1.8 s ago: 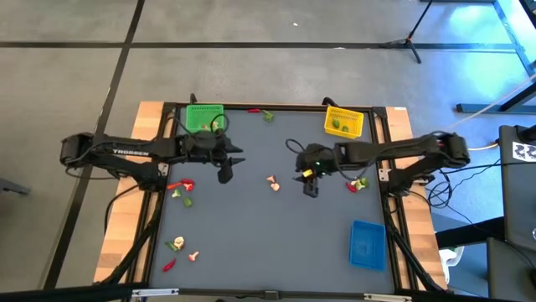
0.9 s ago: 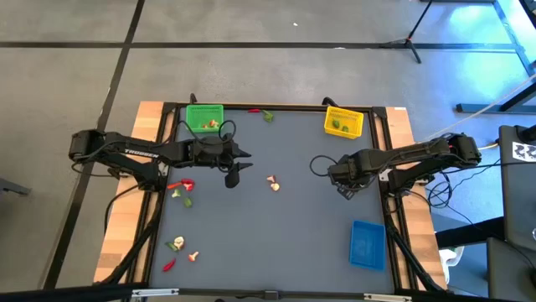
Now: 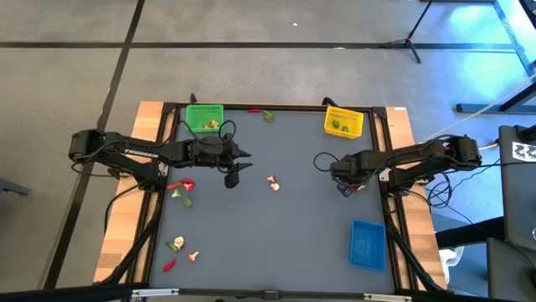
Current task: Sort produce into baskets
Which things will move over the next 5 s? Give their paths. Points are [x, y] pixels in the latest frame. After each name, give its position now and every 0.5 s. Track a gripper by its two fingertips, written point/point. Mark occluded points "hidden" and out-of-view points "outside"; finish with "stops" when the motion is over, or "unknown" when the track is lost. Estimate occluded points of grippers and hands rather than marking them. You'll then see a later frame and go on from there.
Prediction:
cream toy mushroom: hidden hidden [312, 160] [291, 163] [269, 165] [268, 175] [271, 183] [277, 191] [284, 192] stops
robot's left gripper: [252, 157]/[253, 164] [252, 157]/[253, 164] [252, 158]/[254, 165] [263, 169]/[265, 176] [263, 164]/[265, 174] [263, 170]/[265, 180] [265, 170]/[266, 180] [265, 175]/[265, 176] [261, 177]/[262, 180] stops
robot's right gripper: [355, 182]/[358, 179] [355, 176]/[355, 176] [313, 159]/[313, 159] [278, 160]/[278, 160] [272, 163]/[272, 163] [273, 170]/[273, 170] [268, 176]/[268, 176] [264, 174]/[264, 174] [280, 187]/[280, 180] [283, 194]/[284, 185] [284, 189]/[284, 189]

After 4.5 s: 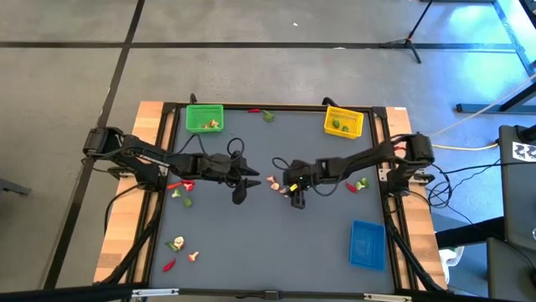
cream toy mushroom: [284, 192] [284, 191] [280, 185] [275, 180] [270, 176] [267, 173] [265, 172] [264, 171] [264, 169] hidden hidden
robot's left gripper: [260, 175]/[261, 183] [260, 175]/[261, 182] [260, 174]/[262, 182] [262, 169]/[264, 180] [264, 166]/[267, 176] [265, 167]/[267, 177] [265, 166]/[267, 175] [265, 168]/[266, 173] [263, 164]/[264, 167] [231, 130]/[233, 132] [211, 116]/[213, 118]
robot's right gripper: [284, 194]/[285, 186] [284, 189]/[284, 189] [282, 184]/[282, 184] [277, 181]/[277, 180] [269, 176]/[269, 176] [267, 175]/[267, 175] [266, 171]/[266, 171] [263, 172]/[263, 172] [268, 171]/[268, 166] [283, 168]/[285, 159] [281, 161]/[286, 148]

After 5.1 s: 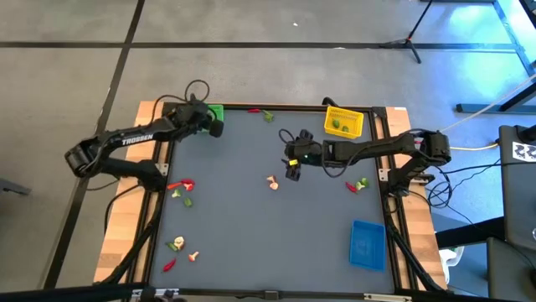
robot's left gripper: [208, 116]/[211, 117] [205, 115]/[209, 116] [203, 116]/[210, 118] [207, 117]/[216, 121] [222, 133]/[229, 138] [230, 150]/[236, 157] [233, 157]/[238, 165] [234, 165]/[238, 173] [240, 170]/[244, 178] [248, 175]/[253, 183] [253, 180]/[257, 188]
robot's right gripper: [281, 161]/[286, 148] [281, 161]/[286, 148] [281, 162]/[285, 149] [279, 161]/[284, 148] [276, 162]/[281, 149] [279, 171]/[283, 159] [274, 193]/[276, 180] [274, 189]/[275, 184] [275, 187]/[276, 186] [273, 185]/[273, 184] [266, 184]/[267, 183]

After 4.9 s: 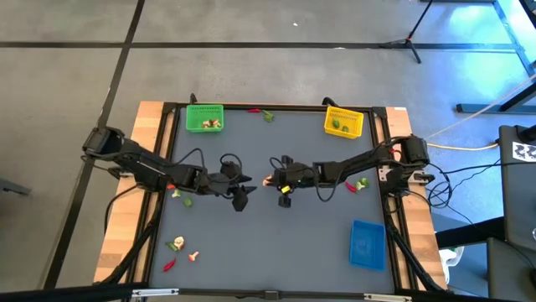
pinkish toy mushroom: [266, 182] [266, 182] [266, 182] [266, 182] [266, 182] [265, 181] [263, 182] [261, 181] [253, 172] [238, 143] [226, 121]
robot's left gripper: [252, 180]/[257, 188] [254, 178]/[258, 186] [256, 178]/[261, 186] [259, 178]/[263, 186] [260, 177]/[265, 185] [261, 178]/[265, 186] [263, 181]/[264, 187] [263, 183]/[263, 185] [253, 174]/[253, 175] [239, 141]/[240, 143] [214, 119]/[215, 120]
robot's right gripper: [267, 184]/[267, 183] [266, 184]/[267, 183] [266, 184]/[266, 183] [266, 184]/[266, 183] [266, 184]/[266, 183] [265, 183]/[266, 182] [263, 184]/[263, 183] [263, 185]/[264, 180] [267, 185]/[270, 175] [275, 188]/[278, 178] [276, 180]/[279, 171]

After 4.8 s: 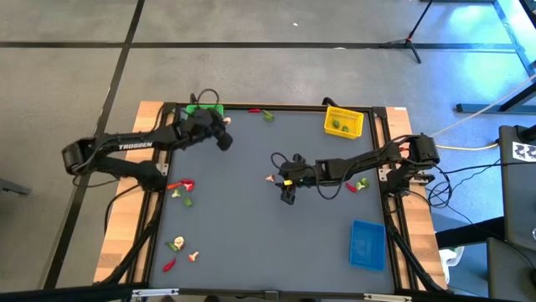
pinkish toy mushroom: [226, 121] hidden hidden hidden hidden hidden [198, 126] stops
robot's left gripper: [226, 121]/[227, 122] [204, 123]/[205, 123] [198, 125]/[199, 125] [198, 122]/[201, 123] [213, 123]/[218, 128] [246, 151]/[248, 159] [265, 176]/[265, 183] [268, 180]/[267, 186] [268, 181]/[268, 182] [268, 178]/[268, 182] [270, 169]/[271, 178]

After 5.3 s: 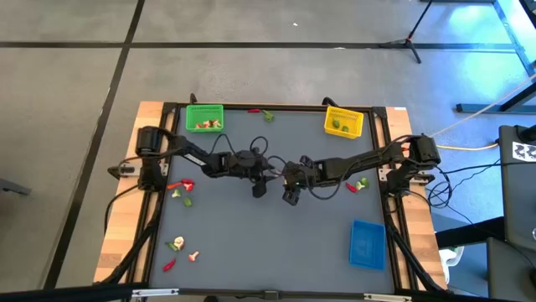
pinkish toy mushroom: [276, 174] [276, 174] [276, 172] [257, 152] hidden hidden hidden hidden hidden [198, 121] [198, 121]
robot's left gripper: [276, 169]/[277, 178] [279, 172]/[280, 177] [275, 173]/[275, 174] [256, 153]/[257, 154] [225, 121]/[226, 122] [206, 115]/[207, 115] [200, 115]/[206, 118] [210, 121]/[216, 127] [213, 152]/[219, 159] [202, 179]/[207, 186] [193, 183]/[199, 191]
robot's right gripper: [284, 186]/[288, 177] [284, 186]/[289, 177] [285, 186]/[289, 177] [285, 180]/[289, 170] [274, 170]/[278, 160] [273, 170]/[277, 160] [274, 170]/[276, 160] [274, 170]/[277, 160] [274, 170]/[276, 160] [276, 177]/[278, 167] [276, 178]/[278, 167]

